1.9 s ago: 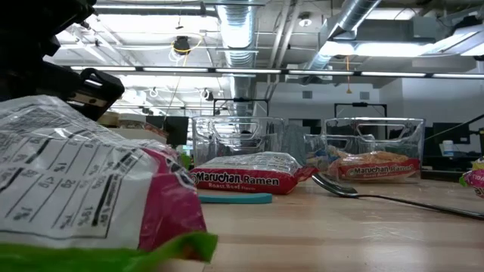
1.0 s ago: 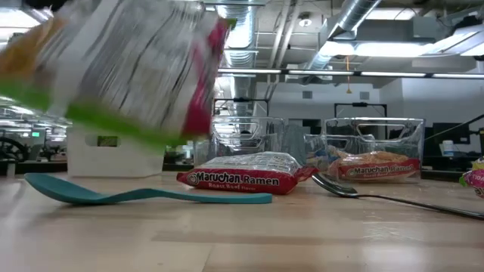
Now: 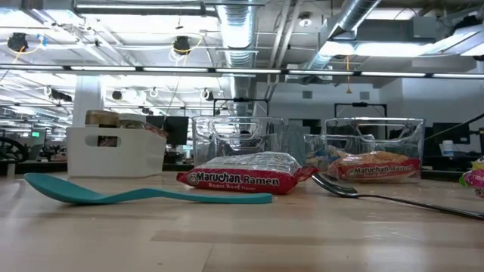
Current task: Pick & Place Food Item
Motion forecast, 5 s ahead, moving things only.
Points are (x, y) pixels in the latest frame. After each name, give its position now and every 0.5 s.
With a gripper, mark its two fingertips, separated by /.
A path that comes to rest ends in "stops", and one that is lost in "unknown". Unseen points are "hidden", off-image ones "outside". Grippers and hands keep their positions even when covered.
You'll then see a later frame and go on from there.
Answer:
pink and green ramen packet: hidden hidden hidden hidden hidden hidden hidden hidden hidden (296, 9) (368, 24)

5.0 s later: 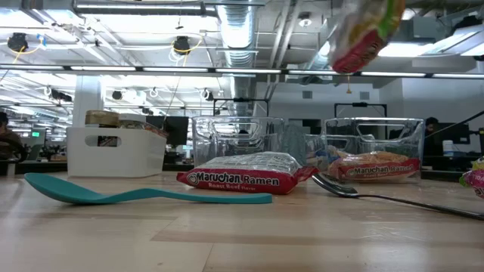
pink and green ramen packet: (368, 24) (358, 32) (322, 59) (333, 81) (344, 100) (349, 113) (345, 117) (341, 122) (341, 130) (342, 137) (344, 140)
robot's left gripper: outside outside outside outside outside (202, 4)/outside (203, 8)/outside stops
robot's right gripper: outside outside (344, 36)/(344, 36) (345, 67)/(345, 67) (351, 74)/(351, 74) (367, 98)/(367, 98) (353, 100)/(353, 100) (355, 105)/(355, 105) (349, 117)/(349, 117) (346, 121)/(346, 121) (351, 134)/(351, 134)

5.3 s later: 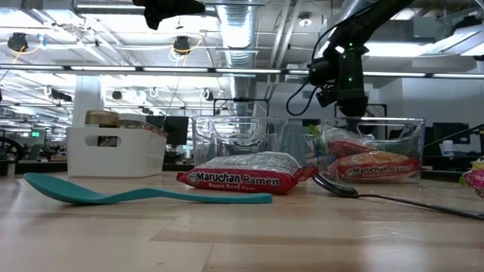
robot's left gripper: (203, 8)/outside (203, 8)/outside (203, 8)/outside (203, 8)/outside (204, 3)/outside (204, 3)/outside outside outside outside outside outside
robot's right gripper: (353, 135)/(353, 135) (350, 135)/(351, 135) (348, 120)/(349, 119) (331, 90)/(331, 90) (319, 58)/(319, 58) (334, 16)/(334, 16) outside outside (319, 19)/(319, 19) (313, 15)/(313, 15) (304, 12)/(304, 12)

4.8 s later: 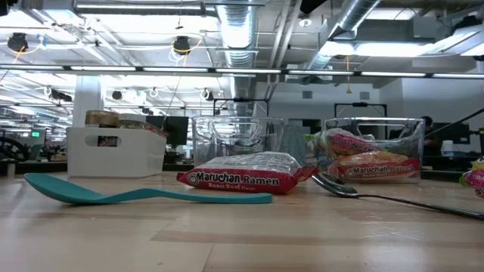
red and orange ramen packet: hidden hidden hidden hidden hidden hidden hidden hidden hidden (31, 70) (127, 9)
robot's right gripper: (305, 13)/(305, 13) (299, 8)/(299, 9) (295, 5)/(295, 5) (295, 6)/(295, 6) (295, 8)/(295, 8) (295, 8)/(295, 8) (295, 8)/(295, 8) (295, 8)/(295, 8) (294, 8)/(295, 8) (293, 12)/(293, 12) (290, 15)/(290, 15)

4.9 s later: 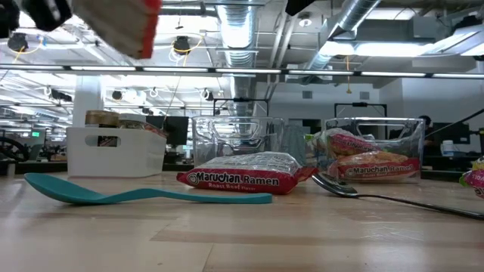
red and orange ramen packet: (116, 9) (168, 7) (176, 11) (186, 26) (217, 42) (226, 37) (230, 28) (231, 26) (231, 24) (229, 22) (227, 19)
robot's left gripper: outside outside outside outside (214, 6)/(214, 6) outside outside outside outside outside outside
robot's right gripper: (291, 15)/(291, 15) (282, 9)/(282, 9) (254, 18)/(254, 18) (273, 46)/(273, 46) (294, 38)/(294, 38) (283, 25)/(283, 25) (281, 23)/(281, 24) (280, 21)/(283, 29) (271, 13)/(277, 29) (264, 12)/(268, 25) (256, 23)/(259, 32)

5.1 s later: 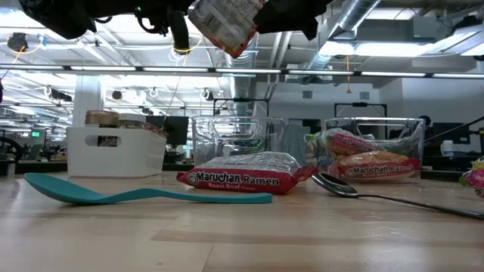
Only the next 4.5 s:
red and orange ramen packet: (227, 19) (230, 19) (232, 20) (255, 25) (285, 32) (332, 43) (357, 64) (360, 96) (356, 119) (360, 134)
robot's left gripper: outside outside outside outside (227, 9)/outside stops
robot's right gripper: (257, 21)/(260, 29) (258, 24)/(259, 26) (259, 25)/(259, 25) (278, 26)/(278, 26) (318, 24)/(318, 24) (362, 28)/(362, 28) (384, 46)/(384, 46) (377, 74)/(377, 74) (373, 93)/(373, 93) (382, 117)/(382, 117)

